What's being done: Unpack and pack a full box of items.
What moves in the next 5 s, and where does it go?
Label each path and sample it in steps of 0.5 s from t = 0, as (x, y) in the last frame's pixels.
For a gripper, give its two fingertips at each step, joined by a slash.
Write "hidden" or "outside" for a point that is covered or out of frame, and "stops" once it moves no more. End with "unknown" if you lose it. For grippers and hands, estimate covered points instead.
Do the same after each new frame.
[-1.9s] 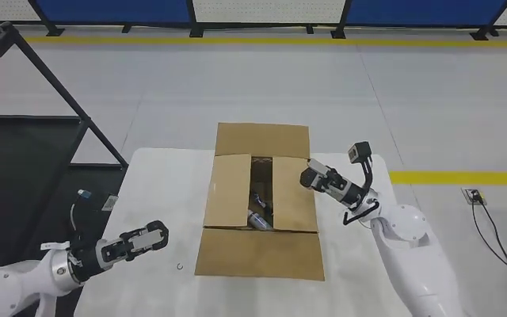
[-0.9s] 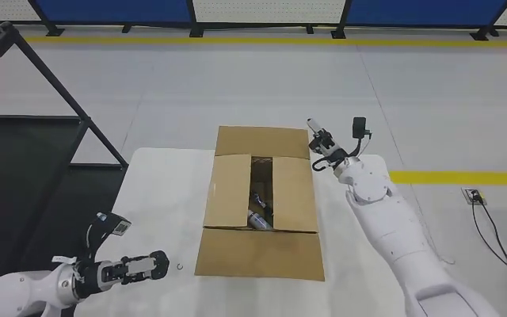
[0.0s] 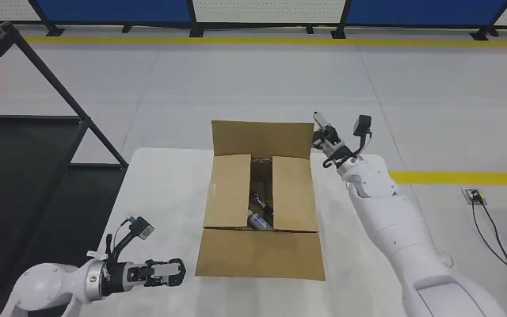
robot's left gripper: (184, 270)/(177, 268) (194, 264)/(185, 251) (203, 264)/(199, 248) (208, 248)/(197, 230) (205, 222)/(198, 200) (202, 211)/(199, 181) (204, 207)/(204, 176) (208, 201)/(208, 168) (209, 201)/(212, 168) (201, 193)/(193, 160) (147, 202)/(114, 177)
robot's right gripper: (316, 112)/(311, 135) (319, 111)/(307, 131) (315, 112)/(305, 131) (307, 113)/(302, 130) (299, 121)/(298, 136) (284, 129)/(288, 146) (279, 142)/(288, 168) (277, 153)/(287, 183) (283, 148)/(287, 178) (283, 160)/(286, 187) (287, 161)/(286, 185)

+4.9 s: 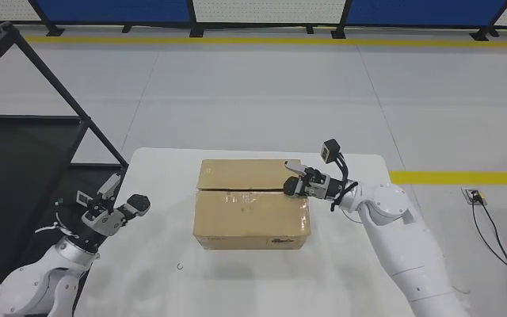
clear tape strip: hidden hidden hidden hidden hidden hidden (183, 197) (175, 187) (173, 180) (171, 173) (183, 172)
robot's left gripper: (147, 199)/(115, 174) (147, 201)/(114, 177) (147, 202)/(114, 177) (145, 203)/(117, 177) (169, 229)/(155, 197) (179, 220)/(164, 188) (171, 200)/(145, 174) (150, 177)/(110, 155) (142, 163)/(93, 142) (144, 148)/(89, 123) (159, 142)/(107, 113)

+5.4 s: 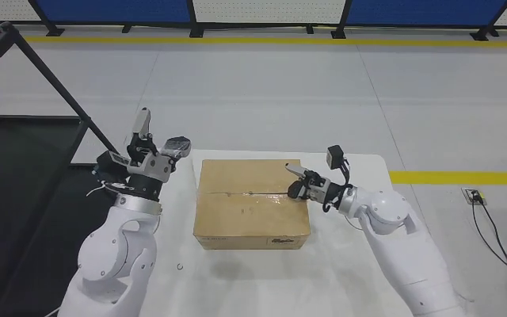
clear tape strip: (192, 171) (205, 174) (218, 175) (228, 176) (235, 176) (241, 177) (246, 177) (249, 178) (249, 180) stops
robot's left gripper: (183, 141)/(141, 109) (214, 147)/(192, 111) (237, 149)/(232, 114) (253, 151)/(258, 116) (265, 152)/(275, 118) (278, 149)/(294, 115) (288, 143)/(308, 108) (290, 135)/(306, 98) (158, 112)/(97, 71) (123, 178)/(83, 149) (173, 192)/(149, 155)
robot's right gripper: (287, 163)/(291, 189) (292, 163)/(294, 189) (294, 164)/(296, 190) (298, 165)/(298, 191) (305, 167)/(303, 193) stops

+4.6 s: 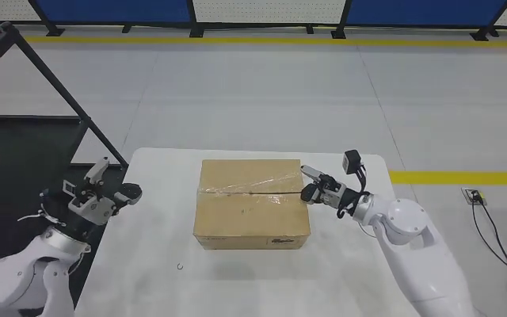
robot's left gripper: (137, 188)/(101, 157) (180, 192)/(159, 157) (187, 183)/(165, 152) (184, 181)/(161, 150) (189, 185)/(170, 153) (200, 188)/(186, 157) (203, 189)/(190, 157) stops
robot's right gripper: (303, 165)/(304, 191) (303, 169)/(305, 194) (300, 168)/(303, 193) (310, 164)/(306, 189) (295, 165)/(297, 191) (295, 168)/(297, 193) (301, 165)/(301, 190) (312, 152)/(314, 182) (305, 154)/(307, 170) (304, 161)/(304, 162) (306, 164)/(306, 165)

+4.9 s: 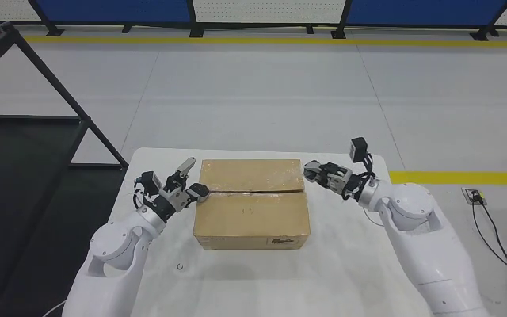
clear tape strip: (252, 183) (254, 185) (255, 188) (257, 191) (257, 192) (257, 191) (257, 191) (256, 191) stops
robot's left gripper: (205, 189)/(191, 157) (205, 189)/(192, 157) (205, 190)/(193, 158) (205, 191)/(193, 159) (205, 192)/(193, 160) (206, 192)/(193, 160) (187, 178)/(163, 147) (152, 187)/(116, 159) (151, 191)/(113, 164) (157, 189)/(123, 161) (159, 190)/(125, 162)
robot's right gripper: (304, 164)/(304, 164) (309, 171)/(309, 171) (314, 175)/(314, 175) (314, 181)/(314, 181) (314, 184)/(314, 184) (320, 170)/(321, 193) (350, 143)/(336, 169) (302, 157)/(305, 181) (300, 167)/(301, 168) (314, 179)/(314, 179) (294, 183)/(294, 183)

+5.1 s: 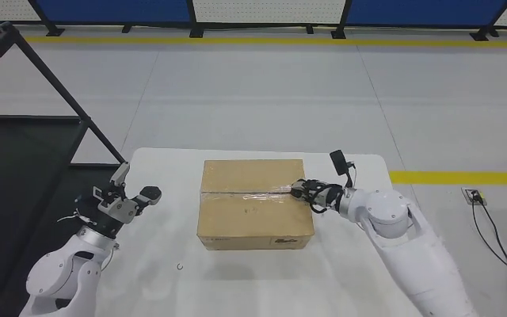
cardboard box: (255, 204) (255, 204) (250, 204) (246, 204) (241, 204) stops
clear tape strip: (254, 195) (254, 196) (250, 195) (245, 195) (241, 194) stops
robot's left gripper: (158, 190)/(123, 162) (155, 189)/(119, 161) (145, 192)/(105, 165) (140, 195)/(97, 170) (149, 200)/(116, 173) (169, 201)/(147, 174) (169, 205)/(145, 178) (166, 206)/(142, 179) (170, 205)/(148, 177) stops
robot's right gripper: (292, 183)/(292, 184) (277, 189)/(277, 189) (254, 191)/(255, 191) (236, 186)/(236, 187) (232, 188)/(232, 189) (219, 190)/(220, 190) (206, 189)/(206, 189) (201, 189)/(201, 189) (218, 188)/(218, 188) (250, 188)/(250, 188) (259, 187)/(259, 187)

